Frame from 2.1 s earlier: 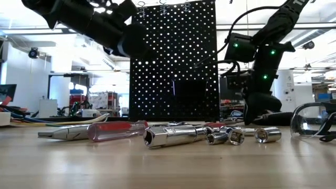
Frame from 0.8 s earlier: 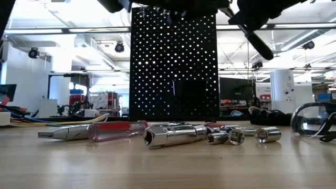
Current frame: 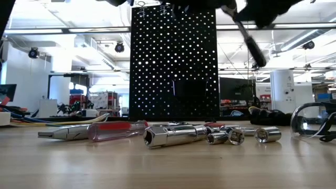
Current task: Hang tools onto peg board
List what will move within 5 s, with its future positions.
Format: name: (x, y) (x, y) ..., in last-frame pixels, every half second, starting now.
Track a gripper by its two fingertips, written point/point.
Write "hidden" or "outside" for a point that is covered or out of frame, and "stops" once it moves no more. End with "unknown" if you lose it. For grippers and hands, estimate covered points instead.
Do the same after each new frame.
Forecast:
ratchet wrench with black handle: (245, 33) (249, 37) (253, 34) (256, 33) (256, 32) (255, 33) (247, 7) hidden hidden (207, 5) (209, 12)
robot's left gripper: (224, 6)/(227, 4) outside outside outside outside outside (207, 1)/outside (185, 17)/(187, 8) (173, 16)/(175, 7) (173, 20)/(174, 12) (173, 19)/(174, 10)
robot's right gripper: (236, 15)/(240, 13) outside outside outside/(230, 1) outside outside/(231, 2) outside outside outside outside outside

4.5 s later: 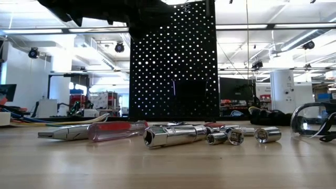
ratchet wrench with black handle: (207, 5) (209, 12) (212, 17) (215, 21) (216, 23) (213, 23) (210, 22) stops
robot's left gripper: (173, 20)/(174, 12) (173, 19)/(174, 10) (172, 24)/(173, 16) (172, 23)/(174, 14) (172, 23)/(173, 14) (171, 24)/(173, 16) (141, 31)/(145, 26) (129, 52)/(132, 49) (123, 65)/(129, 61) (122, 76)/(129, 74) (131, 82)/(136, 80)
robot's right gripper: outside outside outside outside/(213, 0) outside outside outside (232, 3)/(231, 6) (232, 38)/(233, 40) (235, 49)/(236, 50) (233, 53)/(234, 54)

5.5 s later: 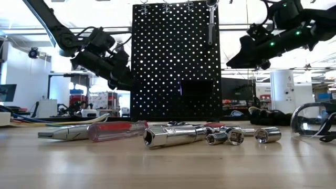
screwdriver with clear red handle: (129, 130) (129, 130) (129, 130) (129, 130) (129, 130) (129, 130) (129, 130) (127, 127) (152, 93) (169, 66) (172, 65)
silver utility knife: (74, 132) (74, 132) (74, 132) (74, 132) (74, 132) (74, 132) (74, 132) (71, 128) (66, 125) stops
short chrome socket: (159, 129) (159, 129) (159, 129) (159, 129) (159, 129) (159, 129) (159, 129) (151, 131) (141, 133) (130, 136) (123, 138)
robot's left gripper: (139, 91)/(142, 87) (127, 87)/(130, 83) (115, 82)/(115, 70) (119, 75)/(117, 57) (128, 112)/(132, 103) (156, 111)/(162, 110) (151, 127)/(157, 125) (153, 131)/(154, 131) (187, 90)/(187, 90) (193, 66)/(193, 66) (193, 64)/(193, 64)
robot's right gripper: (227, 65)/(231, 67) (232, 54)/(234, 57) (237, 48)/(237, 51) (234, 44)/(235, 47) (235, 46)/(235, 49) (236, 46)/(236, 48) (237, 45)/(237, 47) (237, 45)/(237, 46) (233, 44)/(233, 46) (217, 52)/(214, 57) (211, 64)/(211, 65)

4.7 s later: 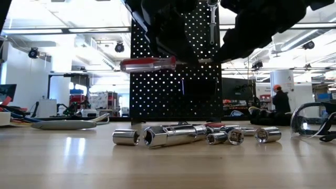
screwdriver with clear red handle: (169, 63) (174, 66) (178, 58) (183, 19) hidden hidden hidden (168, 8) hidden hidden (144, 3)
short chrome socket: (126, 138) (120, 139) (116, 140) (120, 139) (127, 137) (134, 135) (142, 133) (150, 131) (157, 129) (163, 129) (168, 128)
robot's left gripper: (194, 64)/(194, 64) (193, 62)/(193, 62) (155, 15)/(156, 11) (135, 3)/outside outside outside outside outside outside outside outside
robot's right gripper: (214, 61)/(211, 64) (210, 64)/(210, 64) (210, 60)/(210, 60) (212, 32)/(212, 32) (191, 8)/(191, 8) (193, 4)/(193, 4) (193, 1)/(193, 1) (192, 13)/(194, 21) (196, 51)/(199, 59) (197, 54)/(199, 60) (198, 60)/(199, 64)

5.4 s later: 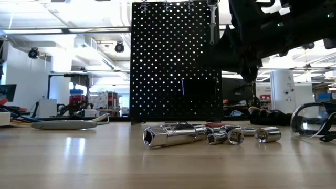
screwdriver with clear red handle: (144, 2) (145, 2) (145, 3) (145, 9) (146, 11) stops
screwdriver with red handle: (207, 126) (207, 126) (207, 126) (207, 126) (207, 126) (207, 126) (207, 126) (207, 126) (210, 108) (213, 85) (221, 27)
robot's left gripper: outside outside outside outside outside outside outside outside outside (104, 10)/(105, 4) outside
robot's right gripper: (197, 62)/(199, 66) (197, 64)/(199, 67) (196, 64)/(199, 68) (197, 64)/(199, 68) (197, 67)/(200, 71) (198, 69)/(201, 73) (209, 102)/(212, 105) (211, 113)/(208, 109) (224, 132)/(215, 127) (227, 129)/(223, 127) (244, 12)/(234, 16)

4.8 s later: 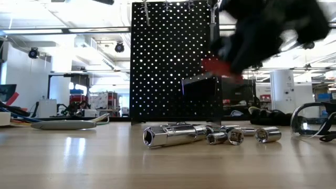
screwdriver with red handle: (215, 72) (215, 4) (202, 2) hidden hidden hidden hidden hidden hidden hidden hidden
robot's left gripper: (113, 2)/outside outside outside outside outside outside (131, 35)/(128, 36) (19, 25)/(9, 18) outside outside outside
robot's right gripper: (231, 67)/(224, 69) outside outside outside outside outside outside (226, 4)/(226, 4) outside (216, 6)/(216, 6) (184, 21)/(184, 21)

